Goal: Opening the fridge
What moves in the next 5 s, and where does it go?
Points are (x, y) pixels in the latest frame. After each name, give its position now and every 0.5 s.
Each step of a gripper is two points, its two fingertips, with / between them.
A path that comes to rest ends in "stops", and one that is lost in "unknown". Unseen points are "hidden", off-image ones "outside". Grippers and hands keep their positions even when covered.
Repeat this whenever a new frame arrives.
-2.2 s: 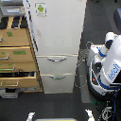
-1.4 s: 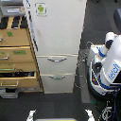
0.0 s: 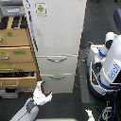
left gripper: (43, 81)/(52, 92) (44, 72)/(53, 82) (45, 64)/(54, 72) (44, 54)/(53, 59) (41, 48)/(51, 52) (38, 44)/(48, 47) (32, 39)/(42, 43) (29, 38)/(39, 41) (28, 38)/(38, 40) (33, 39)/(41, 42) (34, 40)/(40, 42)

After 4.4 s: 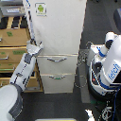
white fridge door: (56, 26) (56, 26) (56, 26) (56, 26) (56, 26) (56, 27) (55, 30) (54, 35) (57, 38) (60, 41) (63, 43)
left gripper: (33, 39)/(41, 42) (33, 40)/(40, 42) (34, 41)/(39, 43) (35, 42)/(38, 43) (35, 42)/(37, 43) (34, 45)/(36, 46) (33, 54)/(34, 55) (21, 68)/(23, 69) (15, 85)/(18, 89) (19, 88)/(25, 95) (36, 77)/(43, 84)

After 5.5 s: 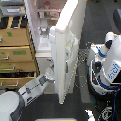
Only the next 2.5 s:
white fridge door: (67, 44) (80, 43) (94, 41) (103, 37) (103, 34) (103, 34)
left gripper: (53, 65)/(61, 74) (74, 65)/(82, 79) (96, 64)/(103, 84) (95, 66)/(101, 89) (63, 66)/(69, 83) (38, 69)/(45, 80)

